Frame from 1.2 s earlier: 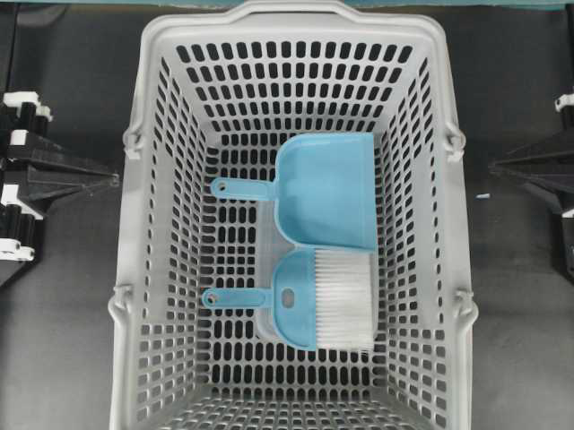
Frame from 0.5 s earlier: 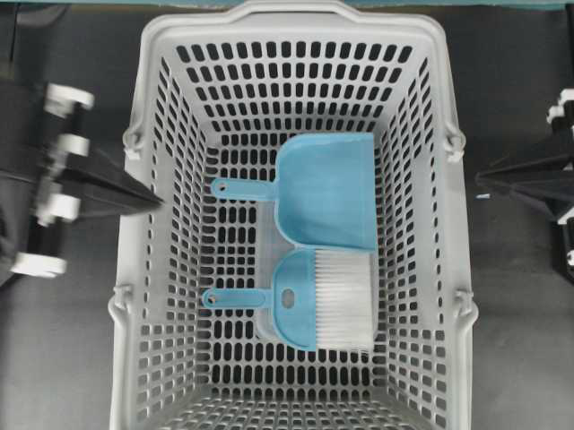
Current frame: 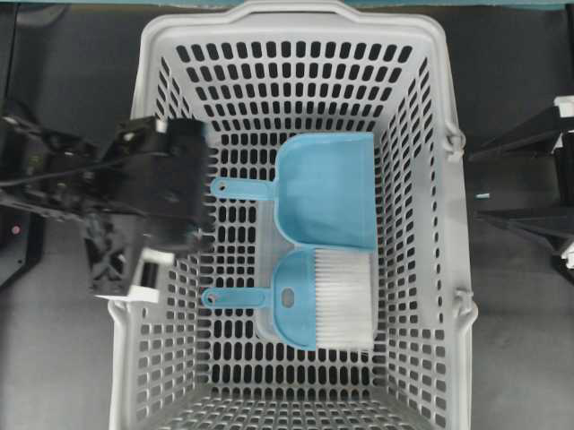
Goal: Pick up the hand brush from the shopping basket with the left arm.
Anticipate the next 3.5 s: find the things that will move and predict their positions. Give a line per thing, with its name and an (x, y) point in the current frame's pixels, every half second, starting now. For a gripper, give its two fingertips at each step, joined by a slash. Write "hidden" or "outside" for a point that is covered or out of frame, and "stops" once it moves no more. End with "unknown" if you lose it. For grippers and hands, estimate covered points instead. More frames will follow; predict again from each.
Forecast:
blue hand brush with white bristles: (303, 299) (303, 299) (303, 299) (303, 299) (303, 299) (304, 298) (309, 294) (309, 266)
robot's left gripper: (214, 223)/(210, 250) (235, 242)/(227, 312) (244, 258)/(240, 323) (240, 265)/(235, 326) (241, 267)/(236, 326) (238, 290)/(236, 308) (255, 291)/(253, 311) (227, 260)/(225, 285)

